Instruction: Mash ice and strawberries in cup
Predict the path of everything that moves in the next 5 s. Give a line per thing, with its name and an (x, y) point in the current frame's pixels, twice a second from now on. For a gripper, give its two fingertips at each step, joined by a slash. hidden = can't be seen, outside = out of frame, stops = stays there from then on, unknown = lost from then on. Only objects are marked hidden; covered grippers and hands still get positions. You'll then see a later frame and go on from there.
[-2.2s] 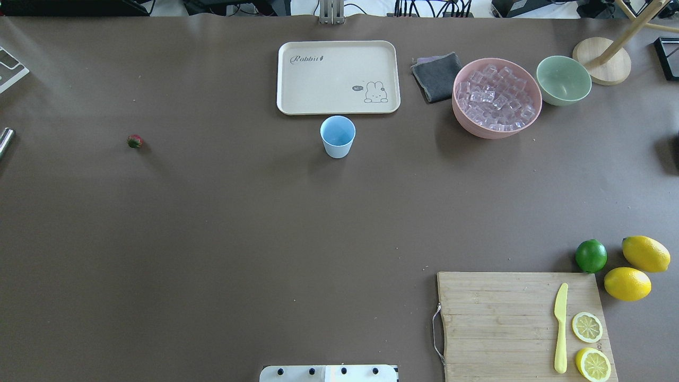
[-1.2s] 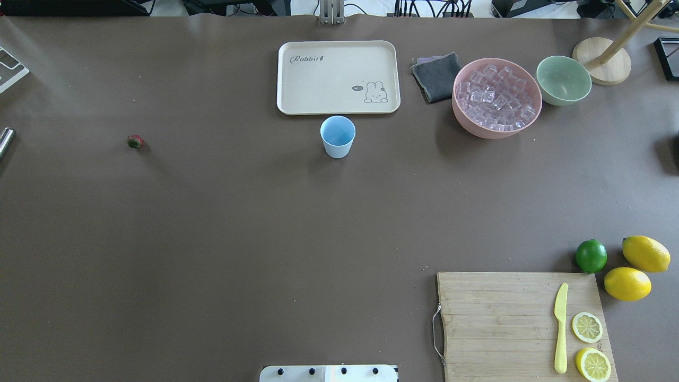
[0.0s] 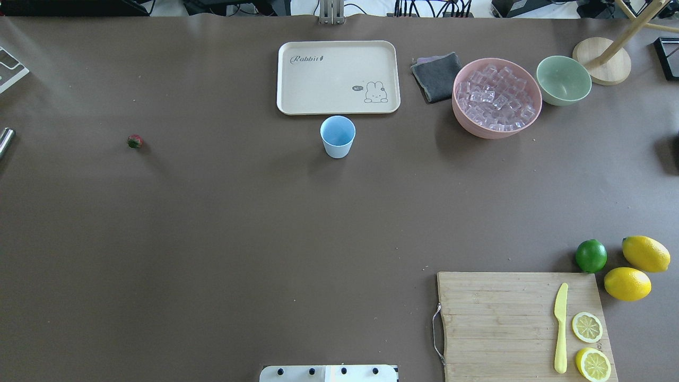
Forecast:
robot's right gripper: outside outside (640, 71)/outside (560, 67)/(602, 51) (511, 73)/(546, 53) (497, 91)/(528, 71) (492, 102)/(518, 82) (494, 108)/(515, 92) (494, 113)/(514, 97) stops

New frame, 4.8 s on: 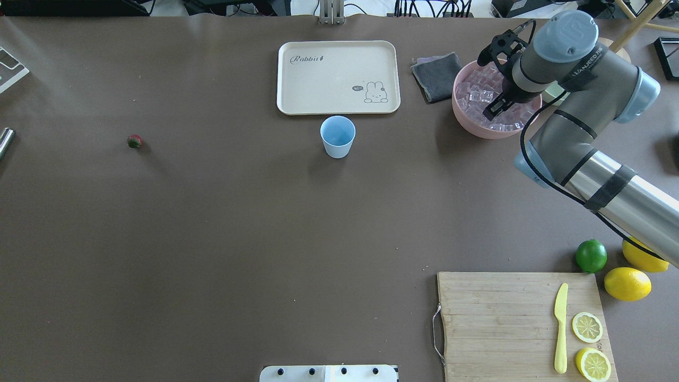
clear ice cube: (487, 110) (487, 110) (487, 110) (488, 107) (492, 93) (479, 75) (429, 73) (380, 76) (338, 114) (323, 121) (315, 118)
robot's right gripper: (490, 114)/(510, 98) (490, 112)/(509, 96) (490, 110)/(509, 95) (494, 106)/(503, 99) (499, 92)/(508, 86) (490, 65)/(501, 59) (435, 60)/(446, 56) (379, 86)/(391, 82) (350, 113)/(362, 109) (341, 112)/(353, 108) (337, 109)/(348, 105)

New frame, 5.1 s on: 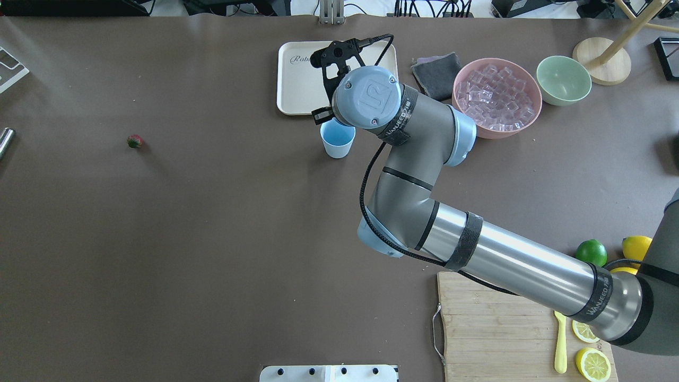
clear ice cube: (314, 118) (315, 124) (333, 141) stops
robot's left gripper: outside outside outside outside outside outside outside outside outside outside/(5, 25) outside/(6, 25)
robot's right gripper: (336, 110)/(348, 106) (335, 115)/(348, 110) (322, 118)/(356, 105) (348, 99)/(387, 87) (423, 77)/(462, 67) (470, 83)/(508, 72) (484, 88)/(523, 77) (485, 91)/(522, 80) (484, 88)/(522, 80) (474, 86)/(512, 80) (470, 88)/(508, 84)

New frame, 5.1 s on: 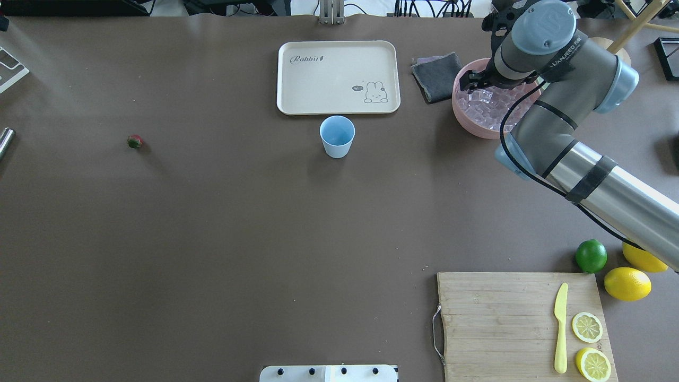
clear ice cube: (473, 93) (473, 93) (473, 93) (473, 93) (473, 93) (473, 93) (473, 93) (472, 94) (469, 93) (472, 85) (470, 71)
robot's left gripper: outside/(6, 26) outside/(10, 30) outside/(11, 31) outside/(11, 32) outside/(12, 32) outside/(12, 33) outside/(13, 32) outside/(13, 32) outside/(13, 33) outside/(17, 35) outside/(19, 30)
robot's right gripper: (470, 89)/(508, 84) (472, 92)/(509, 88) (476, 93)/(502, 90) (479, 93)/(497, 91) (489, 85)/(490, 85) (483, 87)/(501, 85) (474, 92)/(512, 88) (472, 100)/(508, 95) (481, 99)/(495, 97) (486, 90)/(496, 88) (485, 75)/(496, 74)

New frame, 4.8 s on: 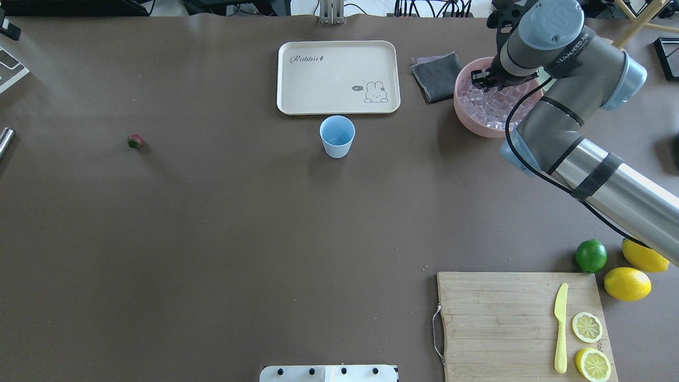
clear ice cube: (474, 80) (463, 59) (423, 45) (361, 76) (323, 103) (320, 113) (316, 123) (318, 130) (333, 135) stops
robot's left gripper: outside/(18, 33) outside/(18, 29) outside/(18, 26) outside/(19, 25) outside/(18, 25) outside/(15, 24) outside/(11, 23) outside/(11, 24) outside/(11, 23) outside/(8, 22) outside
robot's right gripper: (488, 81)/(498, 80) (465, 60)/(476, 59) (401, 55)/(412, 53) (360, 80)/(371, 77) (337, 101)/(347, 96) (331, 109)/(341, 104) (331, 116)/(341, 111) (335, 122)/(345, 117) (323, 127)/(353, 112) (330, 108)/(367, 92) (383, 75)/(421, 63)

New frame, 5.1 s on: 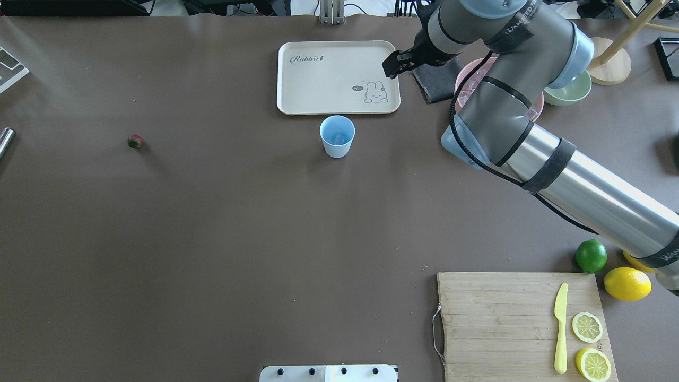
robot's right gripper: (391, 74)/(429, 62) (438, 82)/(476, 70) (478, 93)/(517, 83) (479, 112)/(514, 96) (474, 110)/(506, 93) (475, 108)/(502, 94) (475, 113)/(507, 96) (478, 117)/(509, 102) (487, 117)/(502, 110) (497, 110)/(497, 110) (501, 104)/(502, 103)

